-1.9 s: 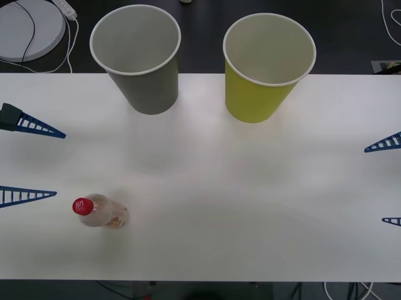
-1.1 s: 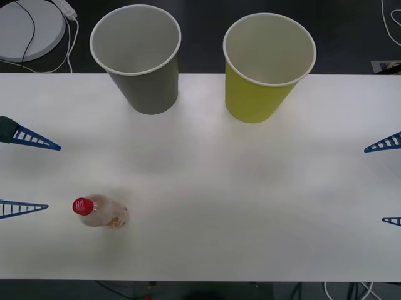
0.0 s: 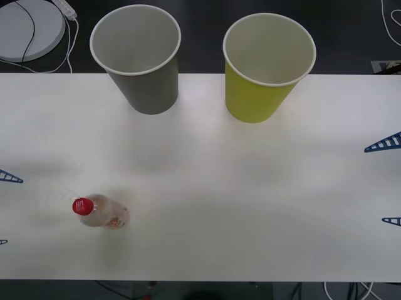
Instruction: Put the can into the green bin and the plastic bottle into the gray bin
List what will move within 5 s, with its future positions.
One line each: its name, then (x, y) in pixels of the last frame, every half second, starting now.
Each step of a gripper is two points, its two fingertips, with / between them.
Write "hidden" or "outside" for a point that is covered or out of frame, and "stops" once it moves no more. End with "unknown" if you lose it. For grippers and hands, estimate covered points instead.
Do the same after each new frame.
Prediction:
robot's left gripper: (7, 238)/(23, 183) (3, 249)/(14, 196) (7, 266)/(18, 212) (31, 265)/(37, 213) (61, 253)/(61, 204) (83, 244)/(79, 197) (96, 238)/(91, 192) (110, 233)/(104, 188) (118, 232)/(111, 187) (116, 217)/(114, 202) (116, 212)/(115, 204)

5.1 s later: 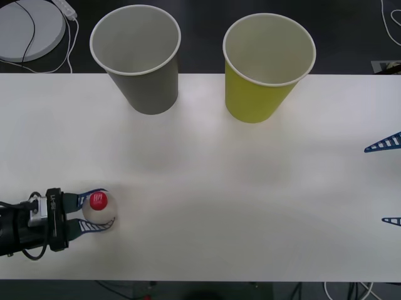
plastic bottle with red cap: (100, 211) (90, 208) (76, 200) (63, 178) (49, 156) (37, 136) (31, 126) (27, 114) (22, 97) (16, 76) (16, 58)
robot's left gripper: (116, 212)/(115, 203) (107, 207)/(106, 198) (94, 197)/(93, 188) (85, 176)/(83, 168) (71, 147)/(66, 140) (55, 129)/(49, 123) (52, 119)/(46, 113) (47, 106)/(41, 100) (44, 91)/(38, 85) (32, 71)/(26, 65) (38, 53)/(33, 47)

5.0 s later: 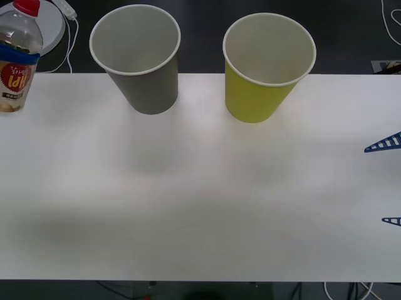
plastic bottle with red cap: (16, 58) (24, 36) (33, 20) (51, 11) (73, 8) (94, 4) (116, 7) (142, 29) (142, 60) (142, 56) (138, 57)
robot's left gripper: (38, 53)/(33, 47) (51, 33)/(46, 27) (65, 13)/(60, 7) outside outside outside outside outside outside outside (140, 8)/outside

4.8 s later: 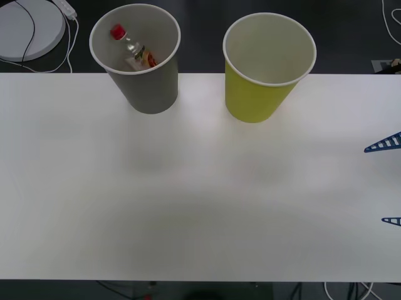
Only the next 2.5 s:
plastic bottle with red cap: (138, 56) (136, 58) (134, 61) (136, 60) (134, 63) (133, 64)
robot's left gripper: outside (120, 30)/outside (87, 70)/(80, 33) (73, 108)/(71, 67) (71, 144)/(73, 98) (65, 179)/(72, 130)

